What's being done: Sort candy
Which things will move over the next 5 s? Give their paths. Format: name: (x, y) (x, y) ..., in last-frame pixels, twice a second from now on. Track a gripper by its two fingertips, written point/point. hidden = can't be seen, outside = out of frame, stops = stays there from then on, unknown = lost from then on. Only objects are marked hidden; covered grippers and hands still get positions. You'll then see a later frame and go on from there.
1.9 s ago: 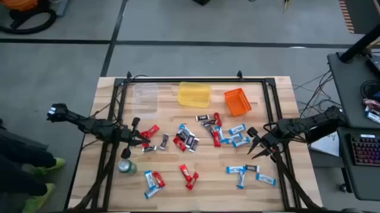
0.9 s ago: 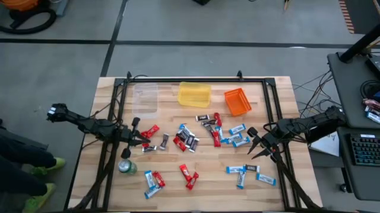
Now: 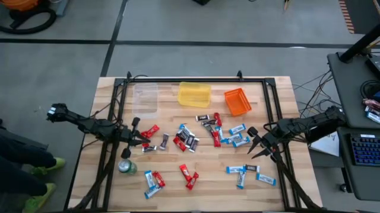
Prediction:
robot's left gripper: (150, 142)/(150, 142) (138, 132)/(138, 132) (142, 130)/(142, 130) (165, 139)/(165, 139) (170, 143)/(170, 143) (163, 142)/(163, 142) (161, 139)/(161, 139) (162, 139)/(162, 139) (162, 138)/(162, 138) (162, 137)/(162, 137) (165, 140)/(165, 140)
robot's right gripper: (250, 159)/(247, 155) (237, 128)/(237, 127) (235, 128)/(236, 125) (233, 126)/(235, 124) (226, 127)/(228, 125) (217, 129)/(219, 127) (218, 133)/(223, 130) (214, 142)/(220, 138) (216, 141)/(219, 139) (217, 139)/(217, 138) (206, 108)/(206, 108)

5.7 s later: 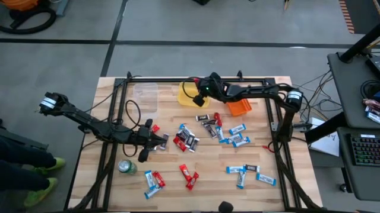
red candy bar: (198, 83) (197, 88) (195, 93) stops
robot's left gripper: (167, 142)/(167, 142) (167, 142)/(167, 142) (167, 142)/(167, 142) (174, 145)/(174, 145) (177, 148)/(177, 148) (178, 149)/(178, 149) (174, 150)/(174, 150) (173, 149)/(173, 149) (169, 148)/(169, 148) (166, 145)/(166, 145) (163, 139)/(166, 141)
robot's right gripper: (199, 86)/(199, 86) (197, 89)/(199, 86) (195, 104)/(197, 101) (205, 133)/(206, 129) (213, 146)/(213, 143) (213, 147)/(213, 144) (217, 150)/(217, 148) (227, 136)/(227, 133) stops

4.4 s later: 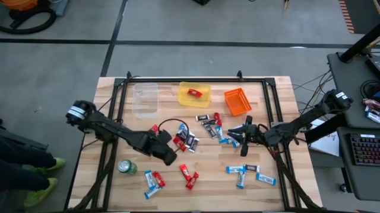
robot's left gripper: (167, 146)/(167, 146) (164, 140)/(166, 141) (163, 140)/(165, 142) (165, 141)/(165, 141) (156, 118)/(156, 118) (141, 95)/(141, 95) (142, 97)/(143, 98) (143, 97)/(147, 100) (166, 113)/(168, 118) (172, 117)/(173, 122) (172, 117)/(174, 122)
robot's right gripper: (227, 134)/(228, 131) (227, 135)/(227, 133) (227, 135)/(227, 133) (227, 135)/(227, 133) (227, 135)/(227, 133) (224, 123)/(225, 121) (224, 114)/(226, 113) (223, 122)/(224, 120) (234, 128)/(235, 126) (243, 133)/(244, 130) (242, 134)/(243, 130)

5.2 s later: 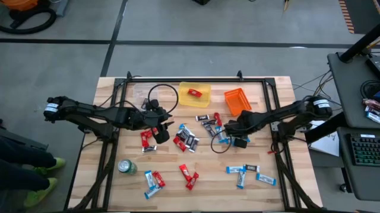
robot's left gripper: (172, 117)/(174, 122) (172, 118)/(173, 123) (172, 118)/(173, 123) (174, 119)/(175, 124) (177, 123)/(178, 127) (177, 125)/(178, 130) stops
robot's right gripper: (240, 132)/(241, 128) (242, 131)/(242, 127) (241, 129)/(241, 128) (237, 130)/(237, 130) (229, 131)/(229, 130) (228, 134)/(230, 128) (228, 132)/(230, 125) (229, 133)/(230, 127) (228, 131)/(228, 131) (224, 113)/(224, 113) (236, 97)/(236, 97)

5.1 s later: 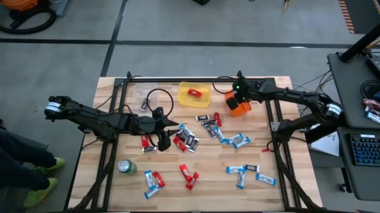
robot's left gripper: (179, 125)/(180, 130) (179, 125)/(180, 130) (179, 125)/(180, 130) (179, 125)/(180, 130) (177, 128)/(178, 133) (178, 131)/(179, 136) (183, 139)/(183, 144) (186, 139)/(186, 144) (183, 137)/(183, 142) stops
robot's right gripper: (236, 97)/(236, 97) (235, 98)/(237, 97) (235, 99)/(236, 98) (232, 100)/(237, 97) (226, 110)/(229, 105) (220, 133)/(221, 127) (220, 138)/(221, 131) stops

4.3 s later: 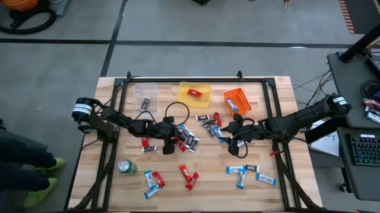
brown and silver candy bar: (182, 135) (183, 136) (183, 136) (181, 134) hidden hidden hidden (147, 106) stops
robot's left gripper: (182, 135)/(182, 140) (183, 136)/(183, 141) (183, 139)/(183, 140) (180, 128)/(180, 128) (138, 97)/(138, 97) (137, 97)/(140, 98) (151, 104)/(154, 107) (174, 125)/(175, 130) stops
robot's right gripper: (219, 138)/(220, 131) (219, 138)/(220, 131) (219, 138)/(220, 131) (219, 138)/(220, 131) (218, 136)/(219, 129) (218, 134)/(220, 128) (218, 132)/(221, 126) (217, 129)/(220, 124) (218, 137)/(222, 132) (218, 139)/(222, 136) (220, 137)/(221, 136)

